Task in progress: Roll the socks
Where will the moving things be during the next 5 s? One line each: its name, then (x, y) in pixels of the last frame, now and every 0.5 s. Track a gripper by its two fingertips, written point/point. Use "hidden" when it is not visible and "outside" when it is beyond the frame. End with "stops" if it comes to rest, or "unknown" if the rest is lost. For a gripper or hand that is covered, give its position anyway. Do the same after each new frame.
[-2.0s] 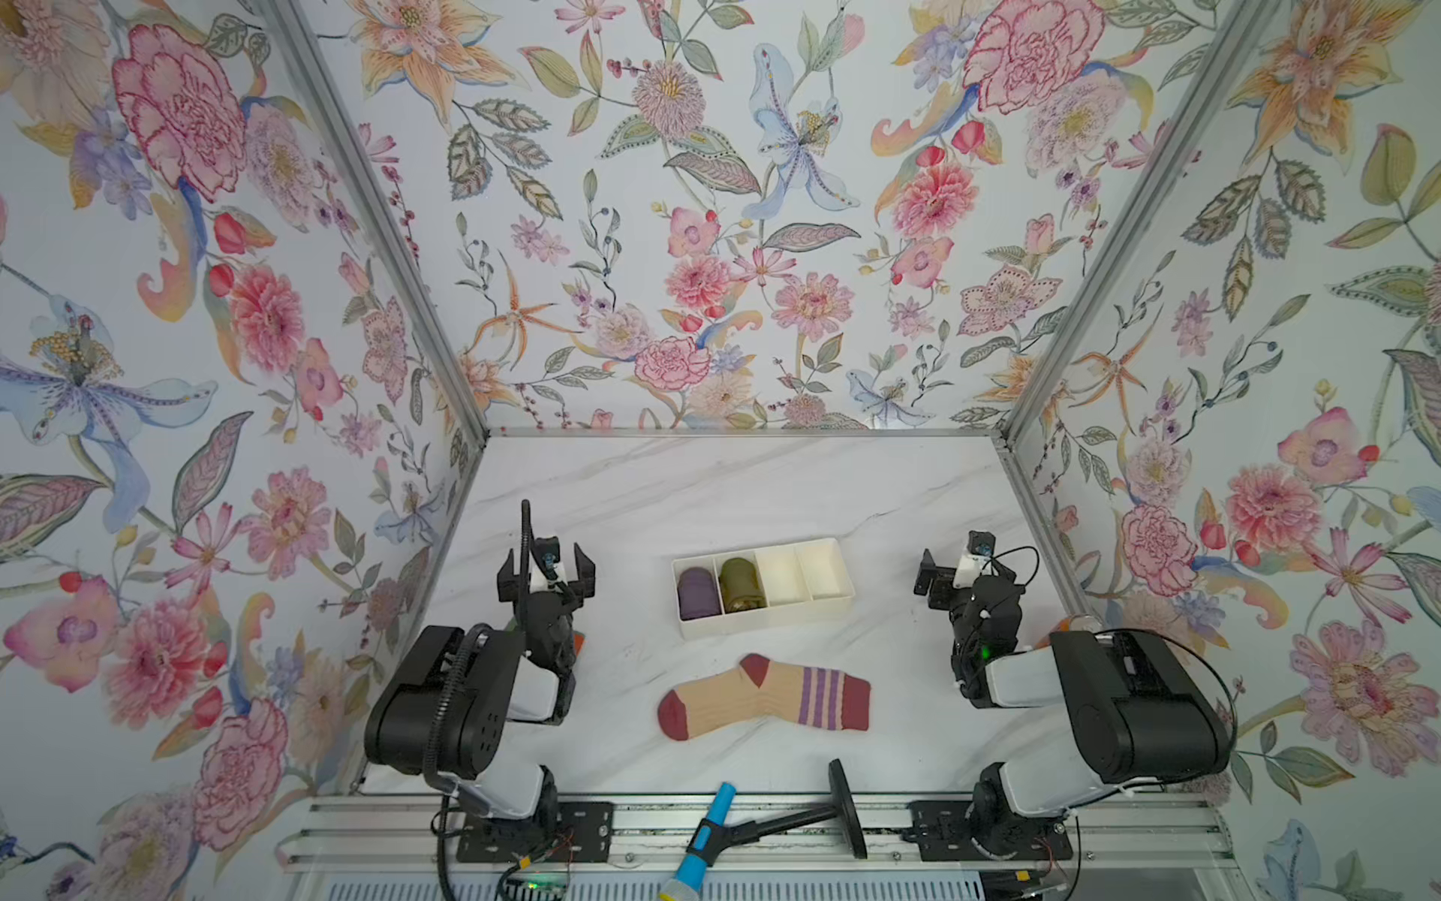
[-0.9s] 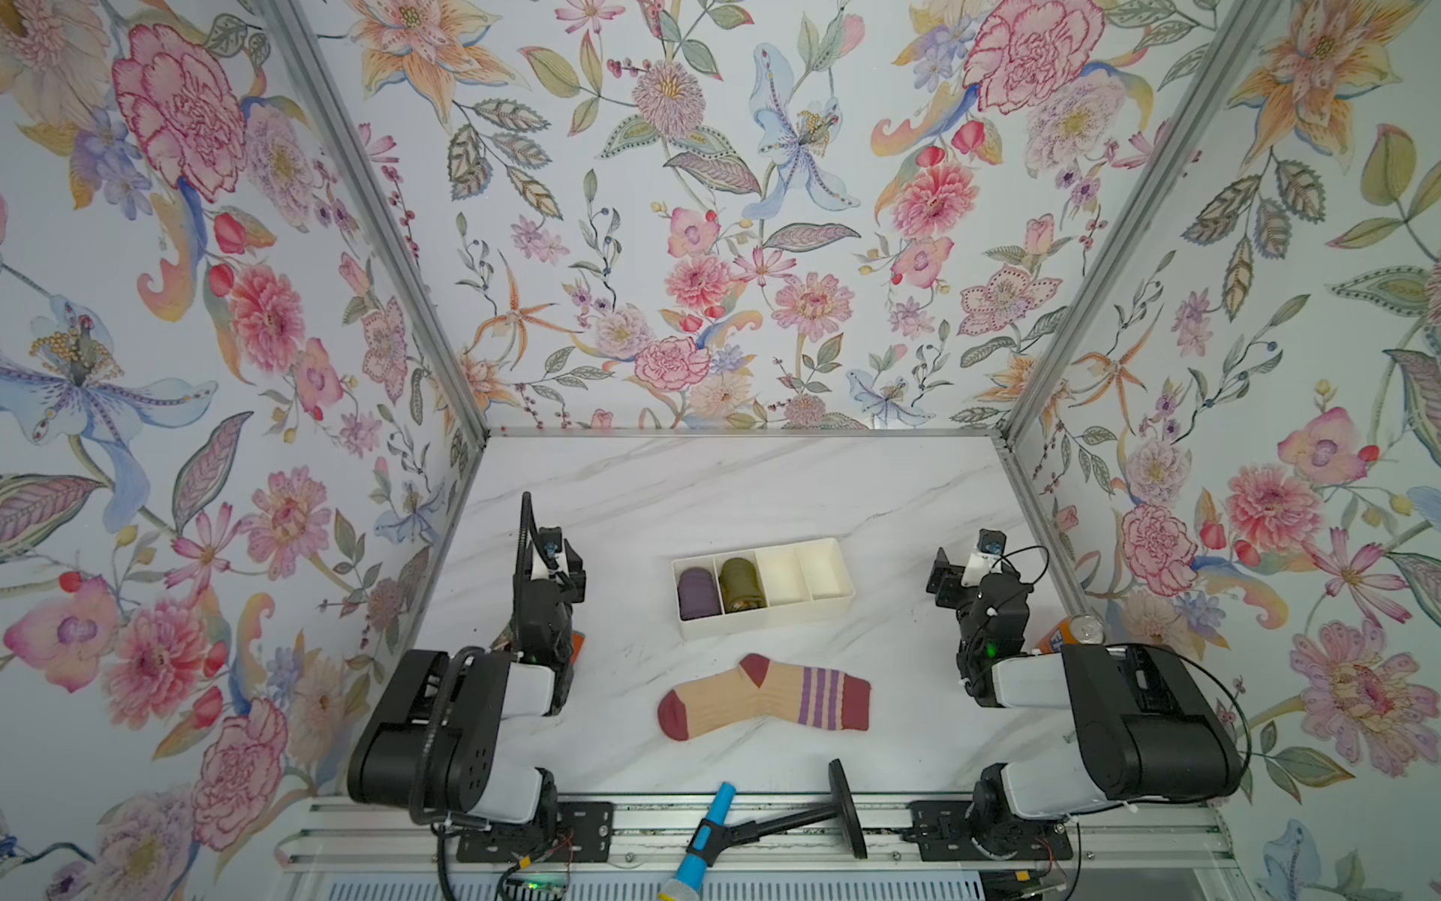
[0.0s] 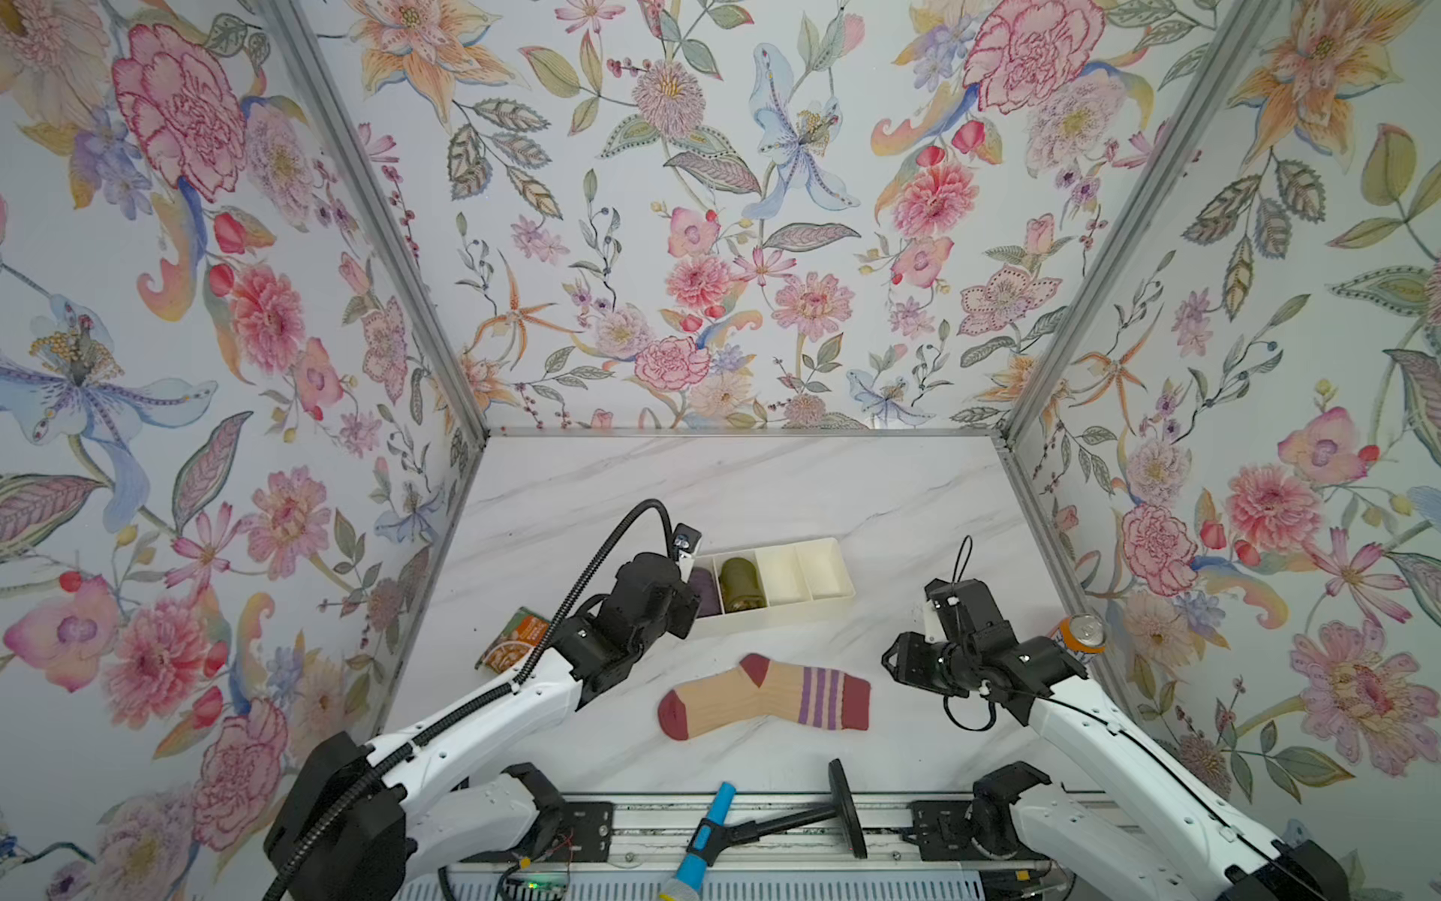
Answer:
tan and maroon striped sock: (763, 696) (763, 696) (763, 696) (763, 696) (763, 696) (763, 696) (763, 696) (763, 696) (763, 696) (766, 691) (788, 679)
cream divided tray: (763, 581) (763, 581) (765, 575) (766, 569) (769, 562) (784, 554) stops
purple rolled sock: (698, 592) (698, 592) (702, 588) (706, 585) (710, 580) (726, 572) stops
olive rolled sock: (741, 583) (741, 583) (742, 577) (744, 571) (747, 565) (764, 556) stops
left gripper: (678, 595)/(700, 601) (676, 637)/(696, 644) (676, 627)/(696, 633) (677, 617)/(696, 623) (679, 607)/(697, 611) (692, 588)/(710, 592) (683, 576)/(703, 581) (678, 576)/(699, 580) (678, 577)/(698, 581) (680, 578)/(700, 583) (700, 592)/(717, 600)
right gripper: (885, 653)/(887, 669) (862, 641)/(864, 656) (849, 619)/(851, 634) (837, 597)/(838, 611) (828, 579)/(829, 593) (855, 617)/(857, 633) (862, 671)/(863, 687) (863, 694)/(863, 710) (857, 700)/(857, 714) (860, 692)/(860, 701) (879, 671)/(879, 680)

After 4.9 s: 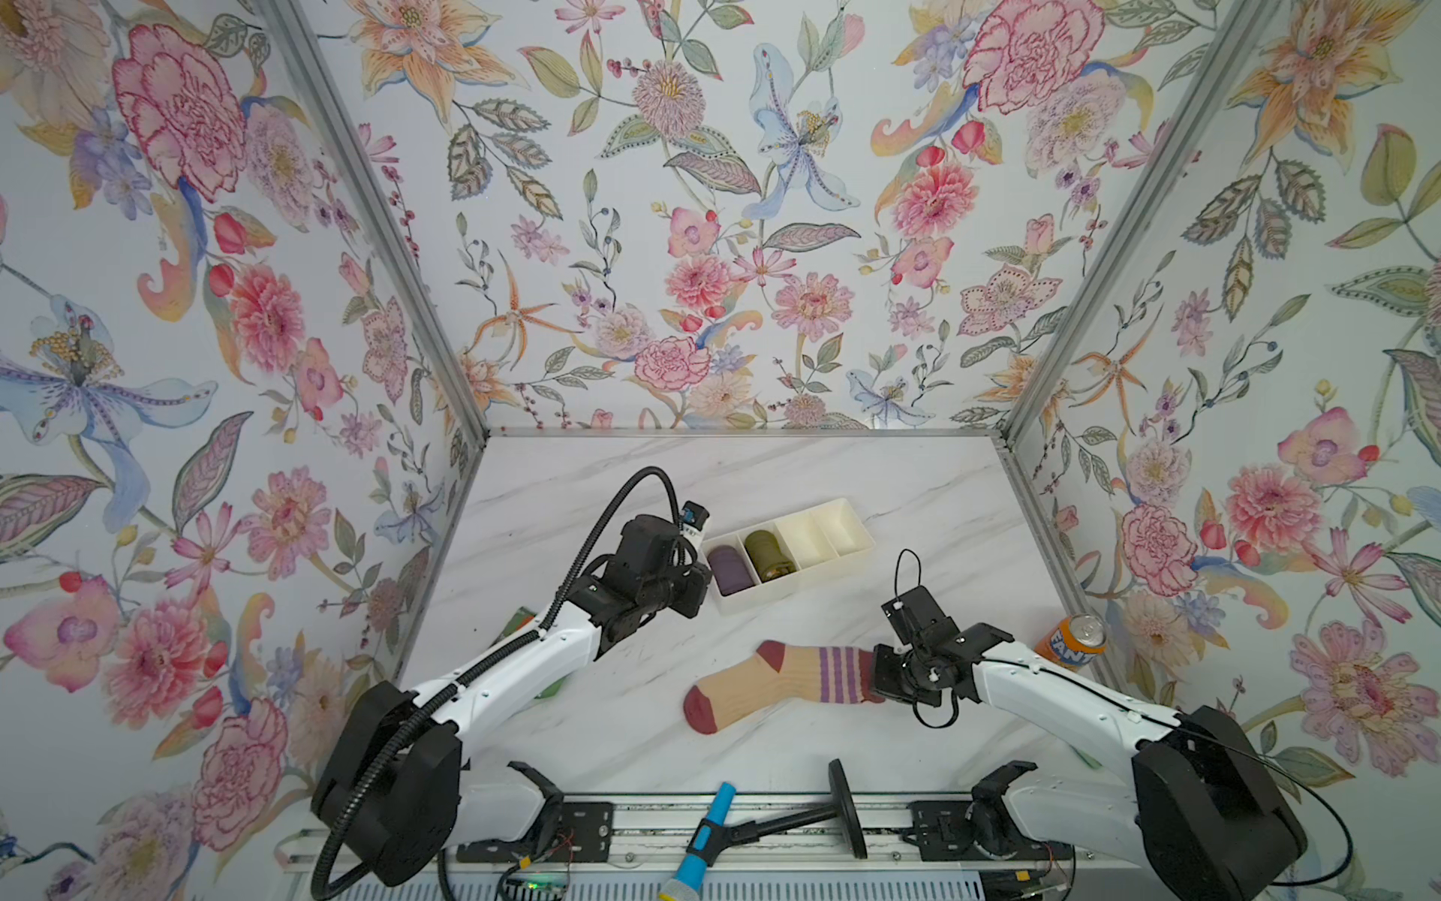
left gripper: (689, 586)/(707, 592) (745, 619)/(757, 631) (757, 637)/(766, 647) (760, 648)/(769, 657) (759, 651)/(768, 660) (759, 653)/(768, 662) (759, 653)/(768, 662) (763, 647)/(772, 656) (765, 640)/(774, 649) stops
right gripper: (876, 673)/(876, 683) (889, 662)/(889, 671) (891, 669)/(891, 678) (892, 671)/(892, 680) (892, 671)/(892, 680) (892, 669)/(892, 678) (889, 669)/(889, 678) (879, 664)/(879, 673) (865, 661)/(866, 670) (843, 664)/(845, 673) (824, 668)/(826, 677)

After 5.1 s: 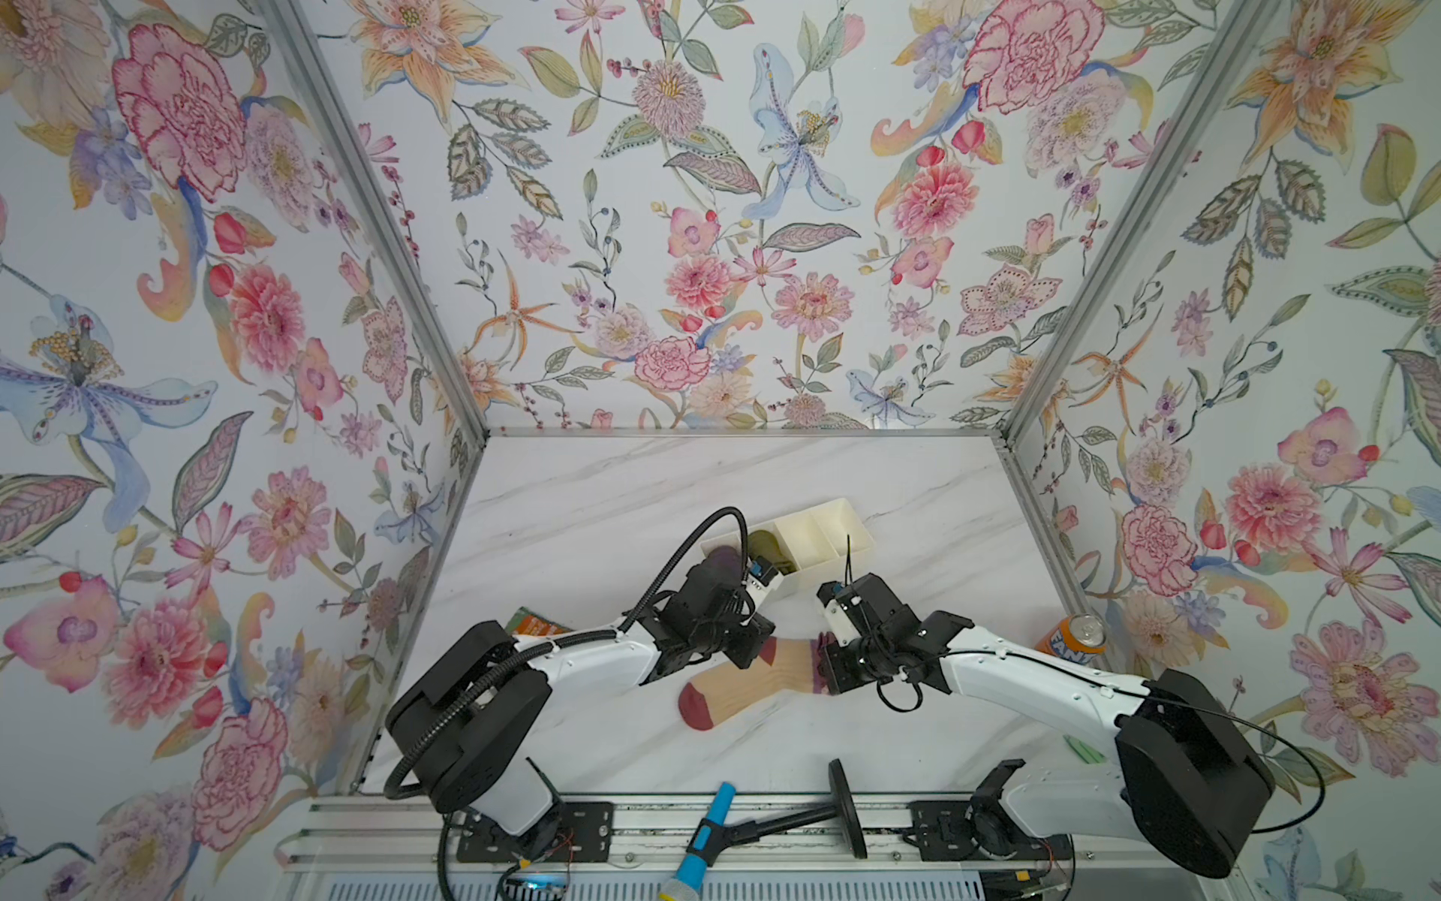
left gripper: (757, 635)/(765, 644) (747, 654)/(756, 663) (750, 660)/(759, 669) (750, 660)/(759, 669) (750, 660)/(759, 669) (769, 649)/(777, 658) (788, 664)/(792, 674) stops
right gripper: (822, 669)/(824, 678) (814, 673)/(817, 682) (799, 680)/(802, 689) (788, 683)/(795, 696) (811, 635)/(817, 649) (827, 651)/(832, 665) (827, 670)/(832, 682) (822, 676)/(829, 687) (817, 676)/(823, 688) (809, 677)/(816, 689) (806, 678)/(811, 687)

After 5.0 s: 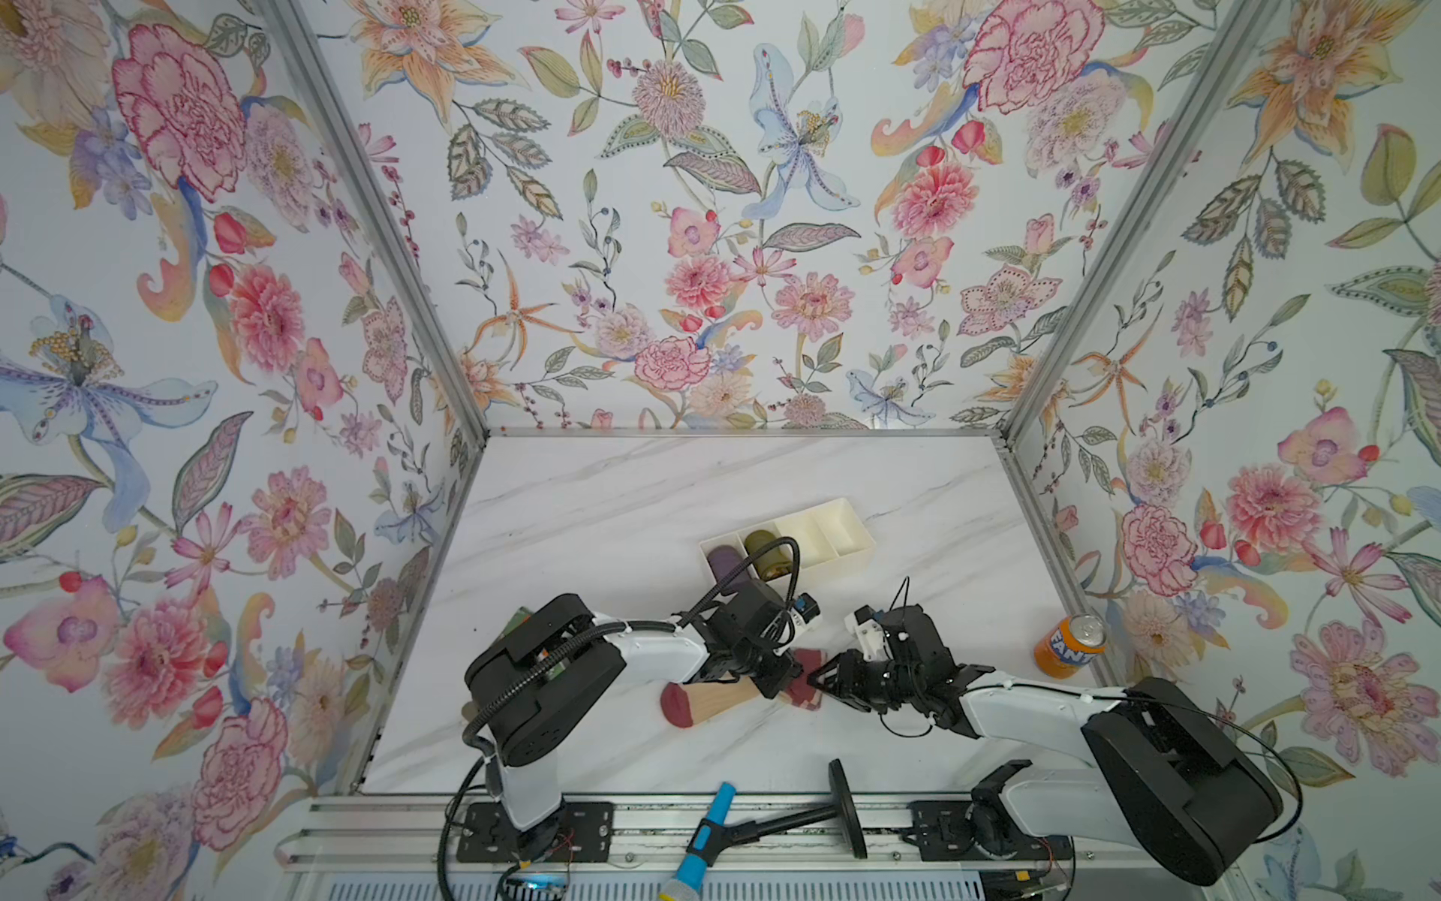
tan and maroon striped sock: (748, 683) (752, 680) (777, 671) (797, 667) (816, 667) (812, 669) (796, 674) (783, 681) (774, 685) stops
left gripper: (788, 671)/(793, 680) (788, 669)/(793, 678) (781, 658)/(786, 667) (766, 665)/(771, 674) (761, 669)/(766, 678) (757, 665)/(762, 674) (751, 666)/(756, 675) stops
right gripper: (806, 678)/(811, 687) (817, 678)/(822, 685) (842, 662)/(847, 671) (859, 655)/(862, 664) (864, 655)/(870, 662) (852, 657)/(859, 664) (827, 665)/(834, 672) (804, 669)/(811, 675) (788, 672)/(794, 679) stops

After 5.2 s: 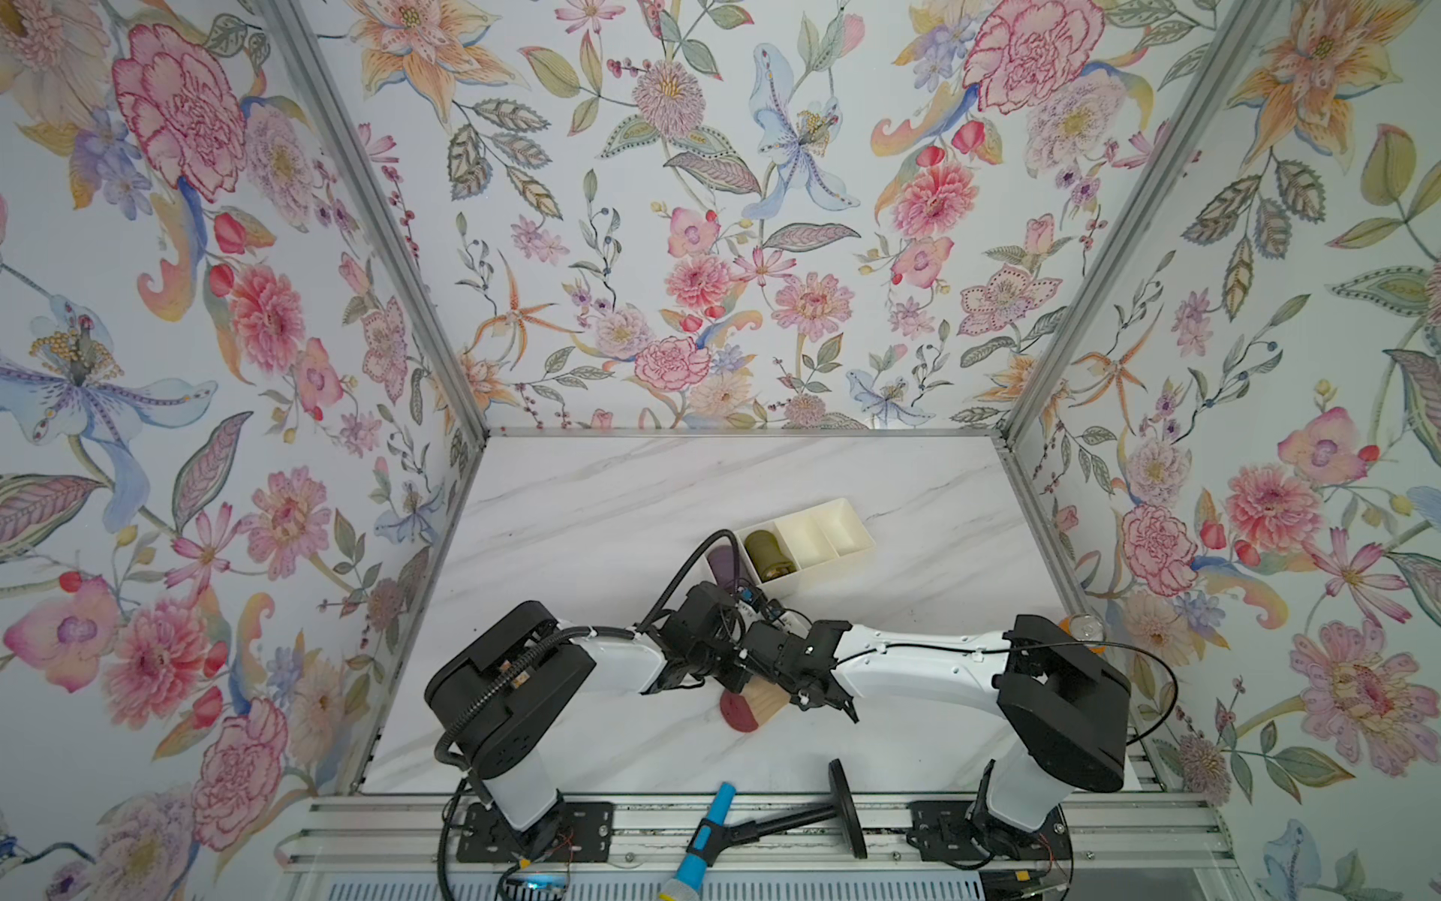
tan and maroon striped sock: (768, 683) (772, 680) (779, 678) (781, 680) (785, 681) (790, 673) (794, 666) (795, 663) (806, 670) (821, 677) (830, 676)
left gripper: (741, 669)/(748, 678) (750, 664)/(757, 673) (752, 664)/(759, 673) (760, 668)/(766, 677) (769, 673)/(774, 682) (773, 677)/(777, 686) (776, 682)/(781, 691) (774, 680)/(779, 689) (795, 652)/(795, 662) (826, 624)/(822, 635) (847, 627)/(843, 635)
right gripper: (783, 676)/(790, 683) (790, 669)/(797, 676) (802, 653)/(806, 662) (799, 647)/(804, 656) (797, 643)/(802, 652) (800, 633)/(804, 642) (803, 623)/(806, 632) (806, 626)/(809, 635) (824, 643)/(826, 652) (846, 657)/(848, 666) (858, 657)/(861, 666)

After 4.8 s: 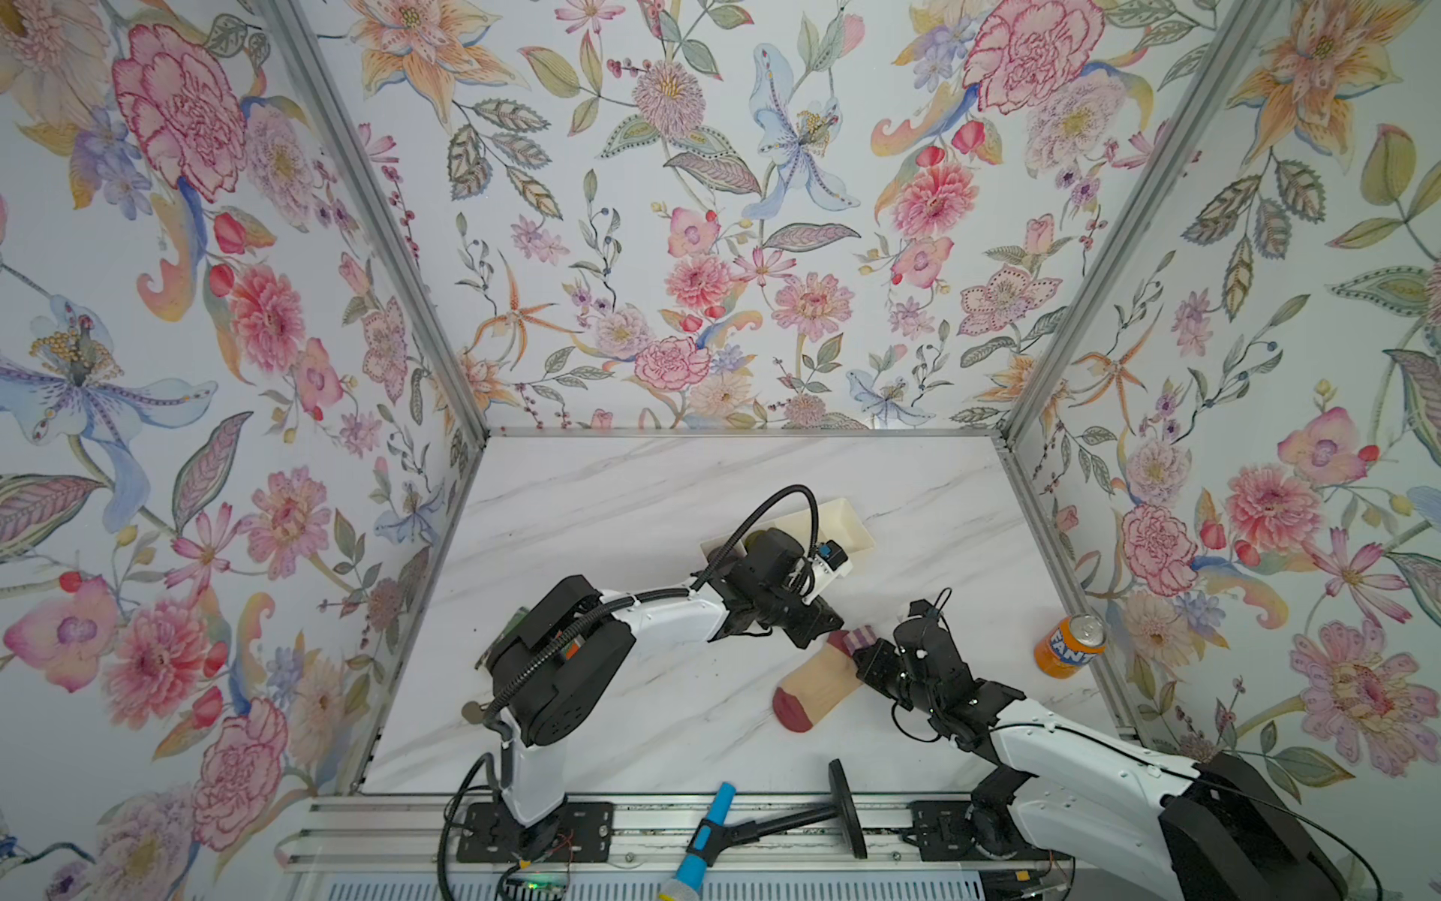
left gripper: (840, 622)/(835, 631) (858, 635)/(853, 642) (873, 639)/(868, 646) stops
right gripper: (856, 655)/(858, 664) (862, 660)/(865, 669) (865, 660)/(867, 669) (864, 660)/(867, 669) (860, 658)/(865, 669) (882, 635)/(885, 652) (896, 642)/(903, 657) (894, 642)/(901, 655) (886, 642)/(892, 653) stops

